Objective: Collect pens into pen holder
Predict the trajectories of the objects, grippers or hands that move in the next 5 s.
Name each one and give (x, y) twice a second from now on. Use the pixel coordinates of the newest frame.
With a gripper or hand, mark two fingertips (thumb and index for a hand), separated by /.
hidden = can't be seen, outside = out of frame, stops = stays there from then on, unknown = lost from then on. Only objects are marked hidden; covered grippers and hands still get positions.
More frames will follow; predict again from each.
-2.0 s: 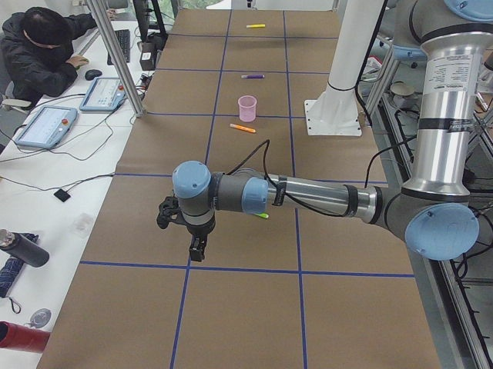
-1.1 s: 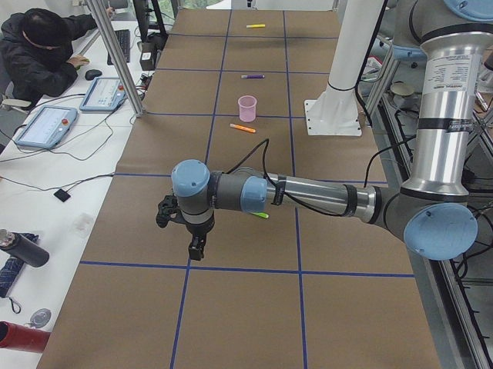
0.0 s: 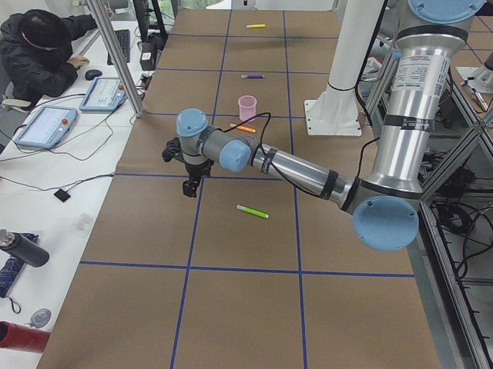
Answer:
green pen: (253, 211) (253, 211) (253, 211) (253, 211) (253, 211) (253, 211) (253, 211) (253, 211) (253, 211) (253, 209) (256, 201)
robot's left gripper: (194, 197)/(207, 178) (209, 198)/(219, 180) (225, 204)/(233, 187) (233, 208)/(240, 192) (239, 214)/(246, 198) (241, 214)/(246, 203) (242, 214)/(247, 204) (244, 214)/(248, 205) (244, 214)/(249, 205) (246, 212)/(248, 207) (249, 206)/(250, 203)

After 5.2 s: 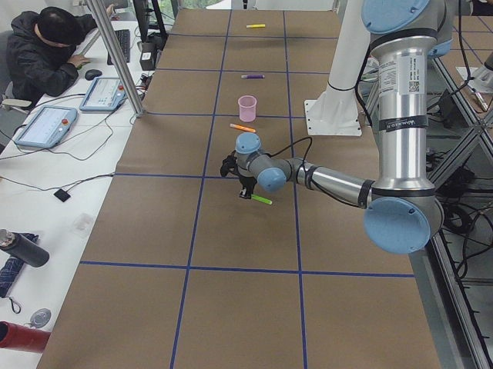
green pen: (257, 198) (236, 169) (216, 144) (197, 120) (193, 107) stops
robot's left gripper: (248, 198)/(250, 195) (228, 169)/(229, 166) (207, 137)/(208, 134) (186, 117)/(188, 113) (186, 105)/(187, 102) stops
robot's right gripper: (245, 11)/(246, 6) (245, 12)/(246, 7) (245, 18)/(244, 13) (247, 22)/(247, 17) (251, 24)/(250, 18) (253, 26)/(252, 20) (254, 29)/(252, 23) (254, 29)/(252, 24) stops

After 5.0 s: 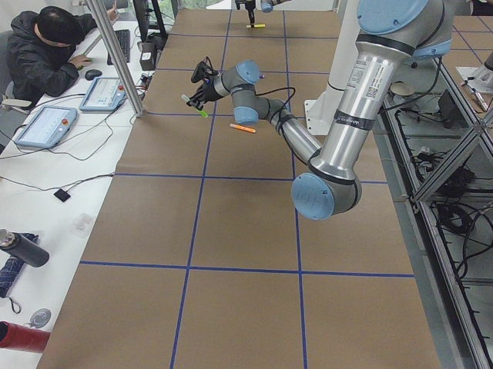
green pen: (195, 106) (195, 106) (195, 106) (205, 101) (218, 94) (229, 88) (236, 86) (240, 89) (243, 97) (246, 105) (246, 108)
yellow pen: (256, 26) (256, 26) (256, 26) (252, 23) (247, 20) (242, 17) (240, 16) (237, 15) (235, 15) (233, 15) (228, 11)
hand on the right: (112, 15)/(116, 6) (112, 15)/(117, 7) (112, 14)/(117, 7) (112, 14)/(117, 7) (112, 14)/(117, 7) (111, 14)/(116, 8) (104, 21)/(109, 16) (99, 30)/(104, 27) (97, 40)/(103, 41) (95, 51)/(101, 55) (94, 54)/(101, 59)
robot's left gripper: (188, 105)/(189, 102) (188, 105)/(189, 102) (188, 105)/(189, 102) (189, 105)/(191, 102) (201, 95)/(202, 92) (226, 86)/(227, 83) (233, 85)/(234, 82) (234, 86)/(235, 83) (234, 91)/(235, 88) (235, 94)/(237, 91) (238, 91)/(245, 78)
robot's right gripper: (253, 30)/(253, 27) (254, 30)/(253, 28) (253, 30)/(253, 28) (252, 29)/(252, 28) (245, 25)/(245, 24) (238, 19)/(238, 19) (235, 18)/(235, 18) (233, 18)/(233, 17) (232, 18)/(232, 17) (230, 18)/(230, 17) (224, 15)/(224, 14)

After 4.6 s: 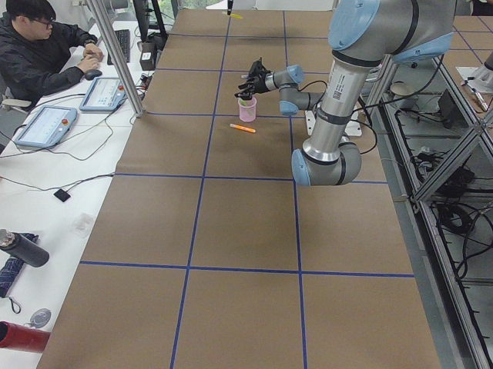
yellow pen: (233, 15) (226, 10) (220, 5) (215, 6) (212, 13) (209, 19) (209, 23) stops
robot's left gripper: (235, 95)/(238, 89) (239, 89)/(245, 76) (232, 93)/(238, 80) (227, 106)/(233, 92) (229, 121)/(234, 107) (229, 125)/(233, 113) (229, 130)/(233, 119) (230, 131)/(235, 122) (233, 133)/(237, 124) stops
robot's right gripper: (229, 17)/(229, 17) (221, 13)/(221, 12) (214, 6)/(214, 5) (210, 1)/(209, 0) (206, 6)/(206, 6) (205, 19)/(205, 18) (205, 25)/(205, 24) stops

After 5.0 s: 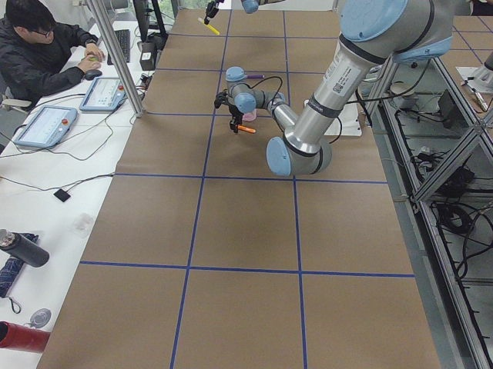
orange pen: (243, 128) (243, 128) (243, 128) (243, 128) (234, 120) (224, 112) (211, 104) (209, 103) (206, 103) stops
robot's left gripper: (236, 133)/(240, 125) (237, 133)/(240, 126) (238, 132)/(239, 128) (239, 130)/(240, 128) (233, 125)/(234, 123) (219, 114)/(220, 111) (205, 106)/(206, 103) (199, 104)/(201, 101) stops
robot's right gripper: (205, 26)/(205, 26) (205, 26)/(205, 26) (205, 26)/(205, 26) (205, 26)/(204, 26) (204, 25)/(204, 25) (203, 24)/(202, 24) (206, 33)/(205, 33) (219, 58)/(218, 58) (233, 76)/(231, 75) (236, 85)/(234, 85) (239, 92)/(237, 91)

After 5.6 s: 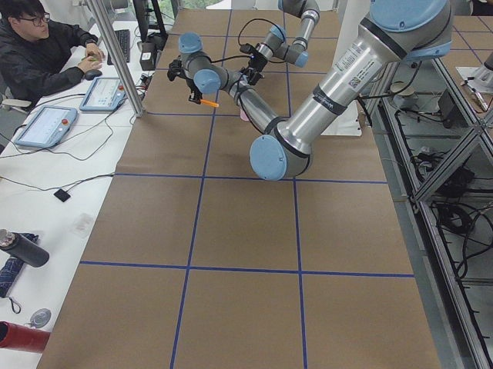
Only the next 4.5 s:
orange pen: (204, 102) (206, 96) (208, 90) (213, 85) (223, 85) (230, 85) (234, 88) (237, 93) (243, 102) (247, 108)
robot's left gripper: (199, 104)/(200, 101) (197, 93)/(199, 90) (197, 84)/(198, 81) (208, 83)/(210, 80) (220, 84)/(221, 81) (224, 84)/(225, 81) (230, 88)/(231, 85) (230, 91)/(231, 89) (231, 94)/(233, 91) (231, 96)/(236, 85)
robot's right gripper: (242, 91)/(236, 89) (238, 82)/(232, 79) (232, 67)/(232, 63) (233, 64)/(235, 57) (235, 72)/(237, 63) (239, 77)/(241, 68) (242, 79)/(243, 70) stops

